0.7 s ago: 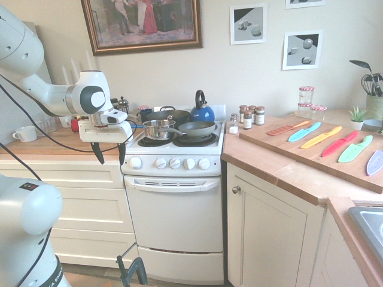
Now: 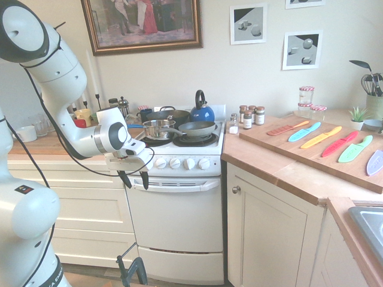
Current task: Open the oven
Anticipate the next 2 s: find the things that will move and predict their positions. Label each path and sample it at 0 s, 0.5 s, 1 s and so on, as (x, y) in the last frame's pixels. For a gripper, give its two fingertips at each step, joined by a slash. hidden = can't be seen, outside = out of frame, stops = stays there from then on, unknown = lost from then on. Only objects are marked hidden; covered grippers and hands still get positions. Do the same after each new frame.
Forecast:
robot gripper: (130, 188)/(146, 189) (141, 186)/(157, 187) (146, 187)/(162, 187) (151, 187)/(167, 188) (154, 188)/(171, 188)

